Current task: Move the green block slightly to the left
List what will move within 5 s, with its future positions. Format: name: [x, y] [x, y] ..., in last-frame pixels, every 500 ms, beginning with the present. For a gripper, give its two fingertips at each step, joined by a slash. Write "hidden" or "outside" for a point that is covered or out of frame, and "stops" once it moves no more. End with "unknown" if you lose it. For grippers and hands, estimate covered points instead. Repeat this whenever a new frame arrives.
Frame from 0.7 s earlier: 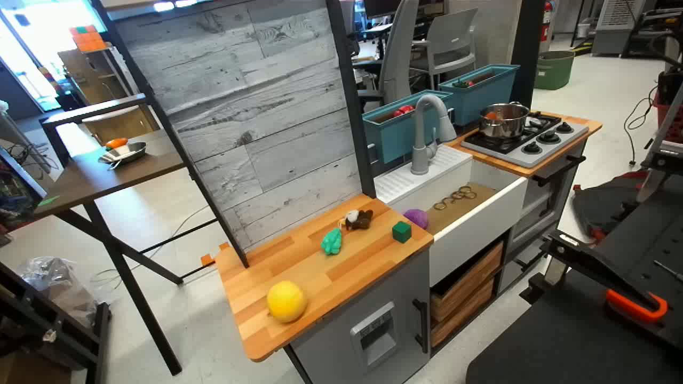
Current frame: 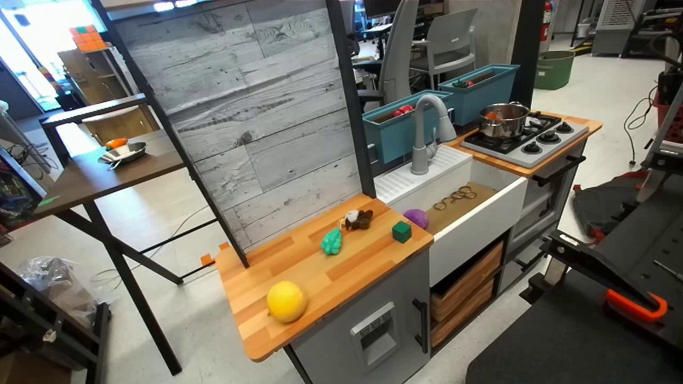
green block: [401, 231] [401, 231] [401, 231] [401, 231] [401, 231] [401, 231] [400, 231] [389, 229] [375, 231] [372, 242] [369, 254]
gripper: outside outside [501, 96]/[458, 117] [442, 171]/[403, 190] [422, 201]/[386, 220] [420, 218]/[386, 237] [409, 228]/[391, 239] [400, 226]/[388, 232] [375, 230]/[361, 236] [370, 247]/[356, 254] [370, 255]/[356, 262]

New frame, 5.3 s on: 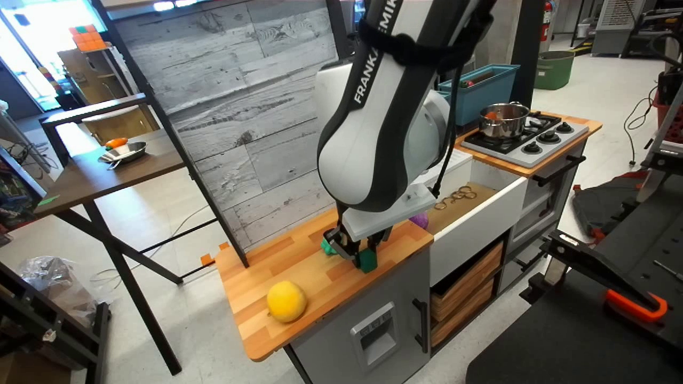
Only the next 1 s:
gripper: [372, 257]/[358, 264] [380, 241]/[347, 258] [381, 208]/[342, 228]

